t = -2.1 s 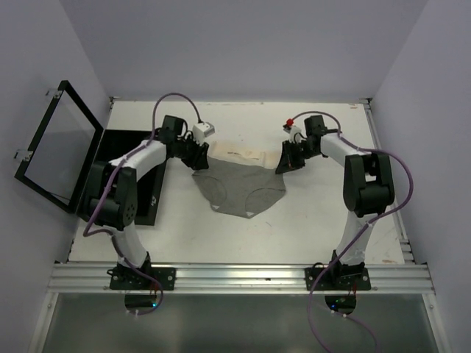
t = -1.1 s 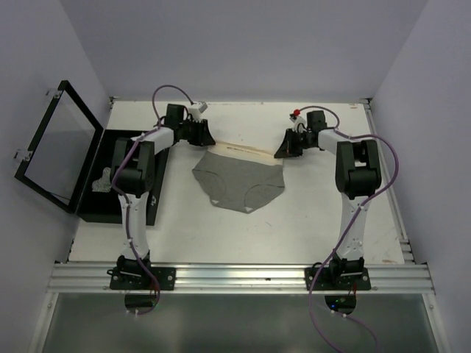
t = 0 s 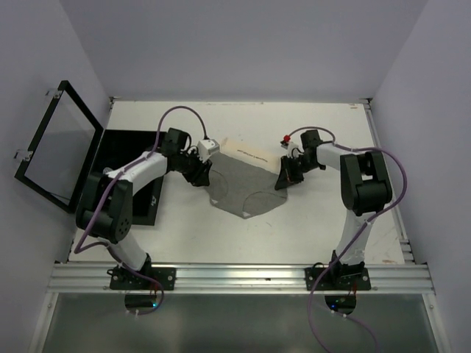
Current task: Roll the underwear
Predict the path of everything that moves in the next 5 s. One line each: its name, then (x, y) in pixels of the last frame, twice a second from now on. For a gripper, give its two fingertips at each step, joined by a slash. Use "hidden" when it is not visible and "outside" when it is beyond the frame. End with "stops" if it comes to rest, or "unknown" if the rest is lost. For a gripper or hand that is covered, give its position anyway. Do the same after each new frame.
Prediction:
grey underwear with cream waistband: (245, 178) (246, 189) (246, 187) (244, 192) stops
robot's left gripper: (205, 178)/(209, 184) (206, 178)/(210, 184) (213, 179)/(216, 183) (219, 162)/(223, 167) (209, 178)/(211, 188) (227, 228)/(225, 237) (234, 230)/(232, 237) (229, 170)/(230, 182) (228, 134)/(231, 141) (233, 145)/(237, 149) (238, 151)/(238, 151)
robot's right gripper: (276, 188)/(276, 188) (256, 192)/(256, 192) (270, 189)/(270, 189) (257, 216)/(257, 216) (277, 201)/(278, 197) (285, 232)/(283, 225) (279, 230)/(277, 225) (281, 199)/(279, 188) (277, 150)/(280, 143) (270, 159)/(274, 154) (270, 156)/(271, 155)

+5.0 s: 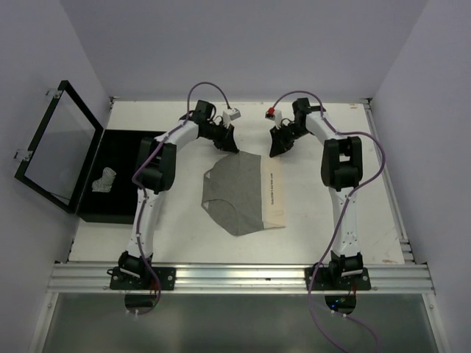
grey underwear with cream waistband: (244, 192) (244, 192) (244, 198) (244, 209) (244, 210) (244, 210) (244, 209) (244, 203) (244, 197) stops
robot's left gripper: (238, 151)/(238, 151) (238, 150)/(238, 150) (230, 168)/(230, 168) (230, 218)/(230, 218) (230, 195)/(231, 206) (198, 172)/(205, 185) (190, 184)/(194, 205) (193, 182)/(196, 202) (193, 178)/(198, 202) (203, 192)/(202, 217) (206, 185)/(205, 209)
robot's right gripper: (270, 156)/(271, 155) (271, 155)/(271, 155) (272, 170)/(272, 170) (278, 215)/(278, 215) (275, 210)/(276, 207) (275, 207)/(278, 204) (274, 221)/(282, 221) (270, 215)/(278, 217) (268, 184)/(275, 185) (279, 192)/(287, 194) (278, 195)/(287, 200)

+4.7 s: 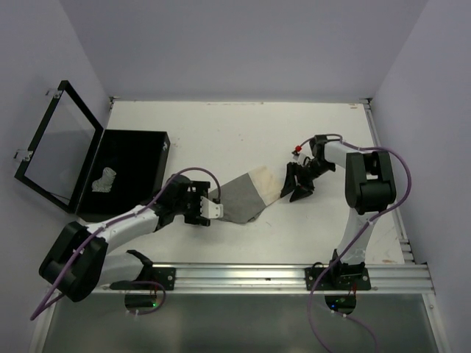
robot's left gripper: (204, 187)/(204, 212) (206, 186)/(205, 210) (208, 184)/(207, 209) (208, 185)/(207, 208) (209, 185)/(207, 209) (209, 185)/(207, 209) (209, 185)/(207, 209) (218, 173)/(218, 195) (243, 167)/(249, 177) (252, 157)/(258, 165) (253, 154)/(257, 158)
robot's right gripper: (281, 196)/(290, 200) (277, 195)/(285, 200) (279, 195)/(282, 197) (282, 191)/(283, 191) (283, 189)/(283, 189) (279, 177)/(279, 177) (279, 182)/(279, 182) stops

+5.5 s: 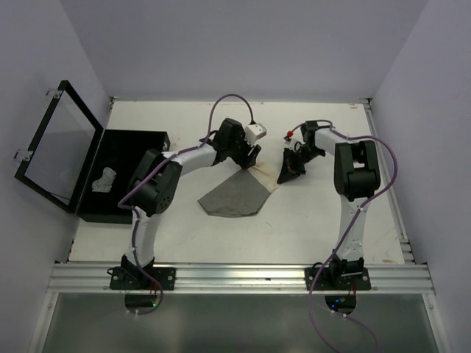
grey underwear with cream waistband: (241, 192) (241, 192) (243, 193) (244, 196) (245, 199) (245, 200) (245, 200) (248, 197) (254, 191) stops
robot's left gripper: (247, 154)/(255, 164) (245, 162)/(251, 171) (237, 155)/(246, 170) (220, 184)/(226, 197) (207, 182)/(214, 192) (218, 160)/(224, 172) (206, 189)/(210, 195) (212, 172)/(215, 177) (213, 152)/(219, 168) (246, 196)/(245, 213) (251, 205)/(250, 217)
robot's right gripper: (279, 183)/(279, 183) (279, 183)/(279, 183) (278, 186)/(283, 188) (275, 164)/(279, 164) (268, 191)/(271, 192) (269, 173)/(272, 174) (263, 180)/(266, 180) (272, 182)/(275, 182) (273, 166)/(276, 165) (268, 199)/(270, 199) (269, 199)/(270, 199)

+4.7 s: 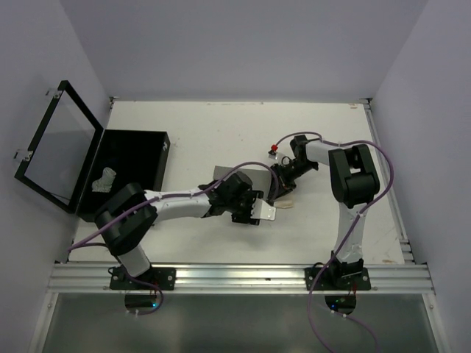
robot's left gripper: (254, 203)/(251, 218) (249, 204)/(248, 214) (248, 203)/(247, 211) (251, 208)/(251, 209) (250, 207)/(250, 207) (249, 208)/(249, 208) (248, 207)/(248, 207) (246, 209)/(246, 209) (242, 215)/(242, 215) stops
robot's right gripper: (268, 199)/(270, 199) (269, 197)/(272, 198) (279, 170)/(285, 168) (297, 157)/(303, 152) (309, 203)/(308, 194) (294, 211)/(290, 201) (289, 207)/(288, 204) (288, 205)/(288, 205) (289, 210)/(287, 208) (289, 220)/(284, 210) (285, 215)/(284, 213)

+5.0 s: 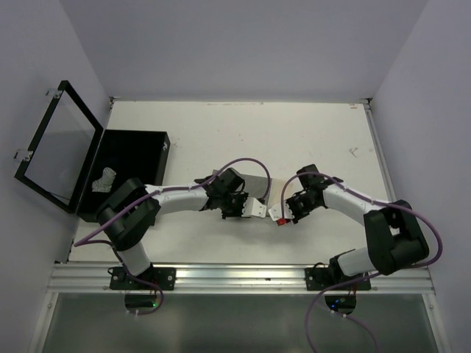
grey underwear with cream waistband: (252, 193) (252, 193) (252, 191) (252, 186) (251, 182) (251, 181) (252, 181) (248, 186) (244, 190) stops
robot's left gripper: (242, 215)/(242, 215) (241, 214)/(241, 214) (242, 202)/(242, 202) (245, 182)/(245, 182) (248, 170)/(248, 170) (248, 166)/(247, 171) (226, 144)/(229, 151) (211, 186)/(211, 186) (226, 173)/(226, 173) (218, 158)/(219, 159) (214, 150)/(220, 175)
robot's right gripper: (285, 215)/(284, 213) (285, 214)/(285, 214) (287, 210)/(287, 210) (288, 196)/(288, 196) (288, 189)/(288, 189) (290, 187)/(289, 184) (285, 159)/(286, 158) (278, 182)/(278, 181) (261, 207)/(261, 206) (258, 201)/(259, 200) (243, 189)/(244, 188)

